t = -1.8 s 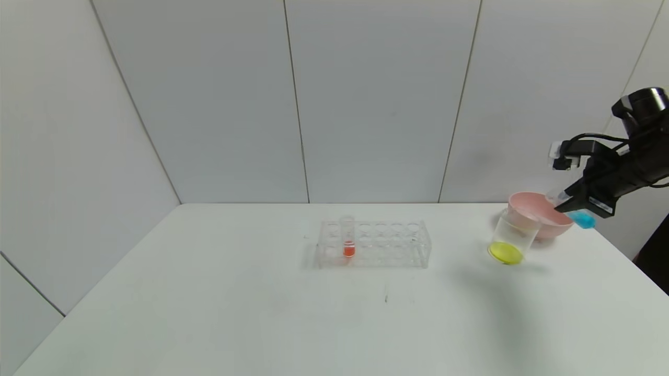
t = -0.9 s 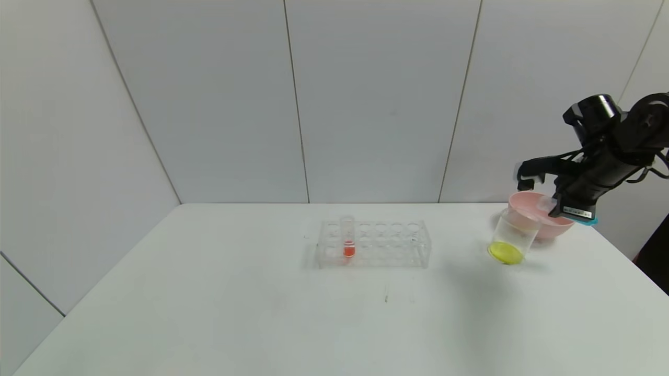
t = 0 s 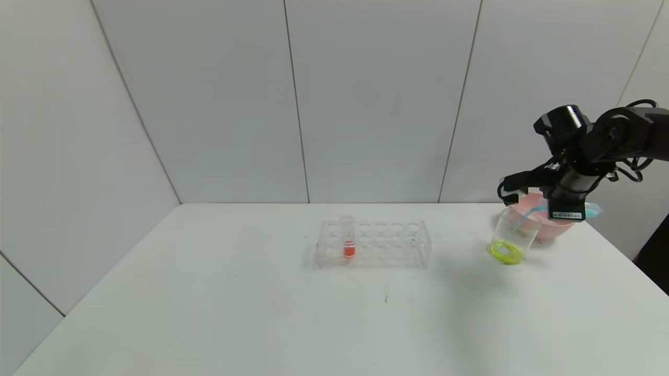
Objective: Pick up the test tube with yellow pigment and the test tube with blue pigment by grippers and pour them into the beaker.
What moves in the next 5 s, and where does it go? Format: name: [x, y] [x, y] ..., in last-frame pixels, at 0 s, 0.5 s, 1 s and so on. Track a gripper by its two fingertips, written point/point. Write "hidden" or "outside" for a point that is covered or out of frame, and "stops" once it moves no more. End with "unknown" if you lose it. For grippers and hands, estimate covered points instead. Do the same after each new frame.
clear test tube for blue pigment: [573, 209] [577, 206] [579, 198] [569, 188] [534, 174] [502, 161] [547, 172] [639, 215] hidden hidden hidden
robot's right gripper: [555, 214]/[554, 203] [560, 213]/[558, 201] [562, 206]/[558, 195] [562, 202]/[560, 191] [519, 185]/[526, 178] [498, 149]/[508, 147] [545, 154]/[557, 153] [666, 194]/outside outside stops

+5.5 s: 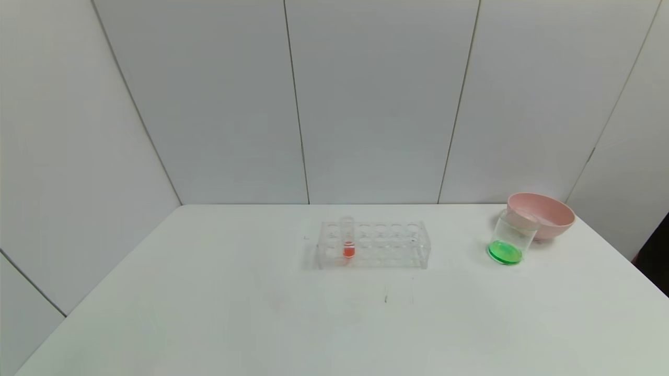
clear test tube for blue pigment: hidden hidden [581, 171] [557, 179] [550, 196] [550, 212] [548, 216] stops
robot's right gripper: outside [654, 172]/outside [579, 160]/[592, 162] [559, 168]/[571, 170] [547, 178]/[568, 182] [537, 171]/[571, 177] [510, 178]/[552, 182] [541, 162]/[592, 165] [544, 52]/outside outside outside

